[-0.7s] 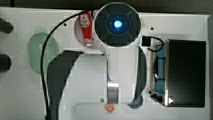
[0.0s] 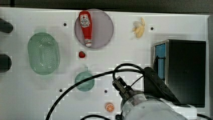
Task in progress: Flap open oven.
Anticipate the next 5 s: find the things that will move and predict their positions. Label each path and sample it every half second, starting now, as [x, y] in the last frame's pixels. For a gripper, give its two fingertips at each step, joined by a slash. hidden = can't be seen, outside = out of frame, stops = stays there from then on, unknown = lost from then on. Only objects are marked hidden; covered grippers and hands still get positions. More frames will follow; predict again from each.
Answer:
blue oven door with black handle: [160, 69] [160, 69] [160, 69] [160, 69] [160, 69] [160, 69] [160, 69] [158, 68] [149, 68] [142, 68] [141, 68]
gripper: [135, 103]/[121, 84] [129, 92]/[124, 86] [143, 86]/[137, 81] [165, 73]/[159, 71] [170, 72]/[164, 72] [167, 70]/[162, 70] [165, 69]/[159, 69] [160, 67]/[155, 68] [141, 66]/[137, 67] [130, 71]/[127, 72] [129, 69]/[126, 70]

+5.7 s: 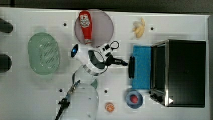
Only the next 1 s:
gripper: [123, 64]/[120, 63] [112, 51]/[108, 48] [120, 50]/[115, 45]

